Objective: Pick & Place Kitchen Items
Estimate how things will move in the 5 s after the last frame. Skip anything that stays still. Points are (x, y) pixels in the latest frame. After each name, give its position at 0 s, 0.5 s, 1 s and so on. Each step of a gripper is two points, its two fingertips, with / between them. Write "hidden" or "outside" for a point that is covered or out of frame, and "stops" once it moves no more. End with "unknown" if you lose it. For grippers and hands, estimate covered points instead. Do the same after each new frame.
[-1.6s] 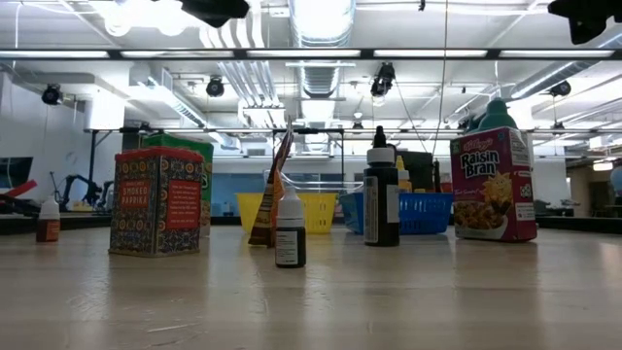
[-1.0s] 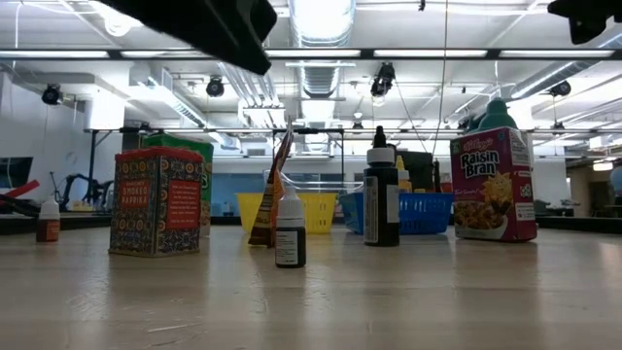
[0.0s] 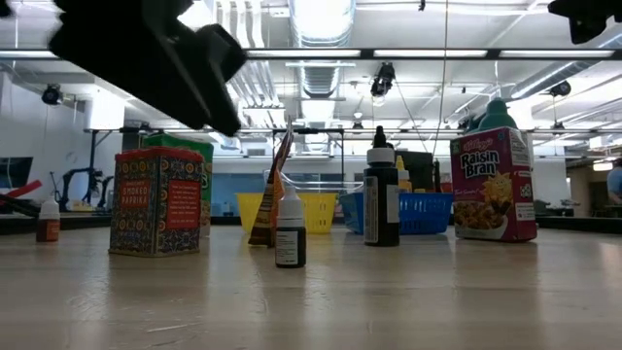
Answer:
smoked paprika tin: (156, 202) (156, 202) (156, 202) (156, 202) (153, 202) (138, 202) (131, 202) (144, 202) (156, 202) stops
robot's left gripper: (226, 128)/(195, 120) (189, 110)/(151, 100) (244, 72)/(223, 52) (248, 126)/(231, 120) (239, 185)/(224, 189) (227, 210)/(216, 218) (235, 203)/(228, 209) (247, 160)/(239, 166) (231, 135)/(216, 134) (230, 101)/(207, 97) (242, 115)/(222, 114)

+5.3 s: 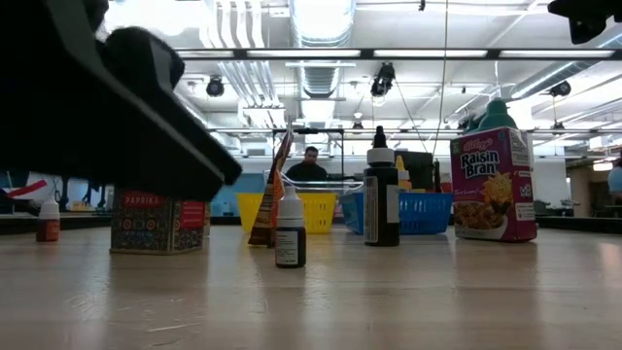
small dropper bottle with white cap and red label: (291, 230) (291, 230) (291, 230) (292, 230) (294, 230) (294, 230) (298, 230) (303, 231) (307, 231) stops
smoked paprika tin: (158, 202) (158, 202) (166, 202) stops
robot's left gripper: (234, 179)/(218, 191) (256, 197)/(262, 202) (249, 233)/(258, 241) (258, 245)/(268, 255) (260, 253)/(267, 264) (261, 257)/(261, 273) (267, 268)/(262, 283) (277, 266)/(272, 282) (292, 261)/(293, 277) (304, 262)/(308, 276) (308, 279)/(313, 292)

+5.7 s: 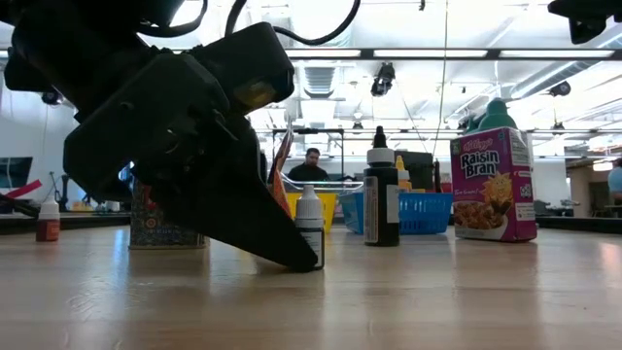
small dropper bottle with white cap and red label: (309, 231) (309, 231) (309, 231) (308, 231) (310, 230) (316, 190) (324, 149) (329, 118) (327, 121) (335, 112) (354, 87)
robot's left gripper: (301, 264)/(302, 270) (304, 260)/(304, 267) (309, 256)/(310, 265) (315, 254)/(316, 260) (317, 254)/(317, 259) (326, 223)/(326, 224) (339, 141)/(339, 133) (339, 147)/(340, 140) (338, 150)/(339, 143) (342, 145)/(344, 138) (363, 112)/(366, 103)
robot's right gripper: (549, 8)/(549, 8) (549, 8)/(549, 8) (549, 8)/(549, 8) (549, 8)/(549, 8) outside outside outside outside/(468, 7) outside outside outside/(392, 26)

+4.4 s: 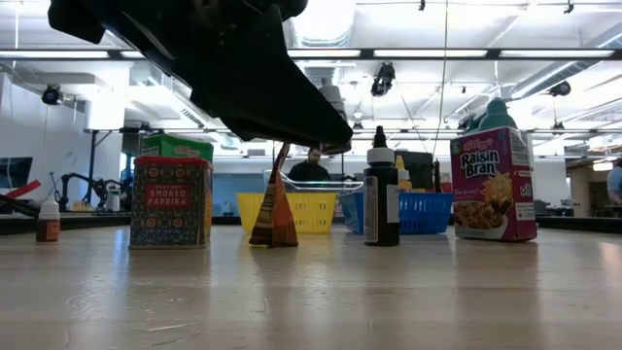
small dropper bottle with white cap and red label: (331, 118) (350, 92) (362, 72) (374, 59) (382, 52) (383, 53) (383, 55) (390, 49) (406, 34) (374, 71) (366, 110)
robot's left gripper: (342, 145)/(344, 138) (358, 119)/(362, 110) (372, 98)/(376, 88) (383, 82)/(388, 71) (389, 73)/(395, 61) (390, 73)/(396, 61) (389, 76)/(394, 64) (379, 94)/(387, 77) (307, 100)/(311, 86) (286, 66)/(289, 45) (287, 41)/(293, 24)
robot's right gripper: outside outside/(400, 26) (388, 6)/(383, 30) (367, 17)/(365, 41) (361, 26)/(360, 42) (362, 32)/(361, 39) (363, 33)/(362, 39) (365, 35)/(364, 41) (390, 24)/(390, 29) (363, 56)/(365, 59) (358, 105)/(360, 107)

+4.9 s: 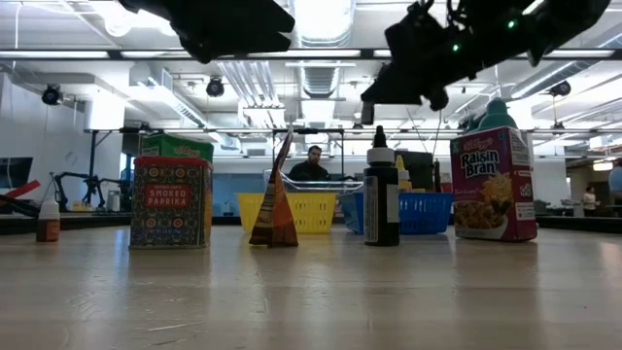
small dropper bottle with white cap and red label: (367, 109) (360, 117) (440, 49) (502, 107) (511, 145) (514, 197) (511, 226) stops
robot's left gripper: (287, 44)/(292, 25) (281, 54)/(287, 39) (286, 52)/(293, 40) (289, 53)/(298, 40) (289, 53)/(298, 40) (289, 55)/(298, 42) (289, 55)/(298, 42) (289, 55)/(298, 42) (288, 58)/(296, 46) (271, 61)/(268, 45) (185, 43)/(142, 6)
robot's right gripper: (362, 100)/(364, 101) (354, 109)/(356, 110) (425, 17)/(423, 23) (490, 85)/(484, 90) (496, 125)/(490, 128) (500, 177)/(494, 180) (497, 209)/(491, 211) (501, 205)/(488, 209) (488, 73)/(474, 92) (499, 7)/(494, 14) outside

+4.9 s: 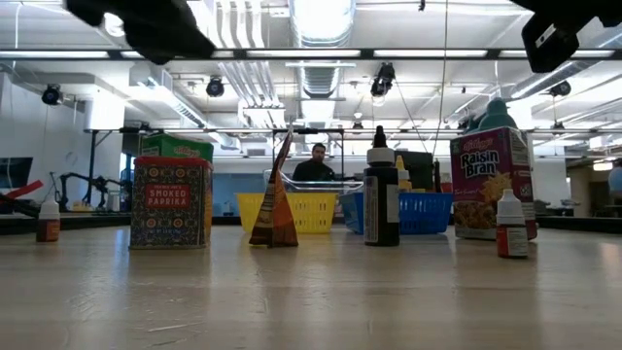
robot's left gripper: (207, 50)/(177, 19) (169, 39)/(127, 3) (226, 56)/(209, 34) (284, 61)/(271, 44) (335, 105)/(326, 96) (344, 124)/(340, 117) (337, 96)/(338, 87) (320, 66)/(321, 53) (290, 49)/(292, 34) (282, 32)/(283, 15) (282, 31)/(283, 15)
robot's right gripper: outside outside outside (482, 1)/(482, 1) (480, 7)/(480, 7) (476, 31)/(476, 31) (456, 92)/(455, 98) (422, 106)/(423, 116) (384, 123)/(387, 130) (373, 143)/(376, 148) (370, 145)/(371, 146)

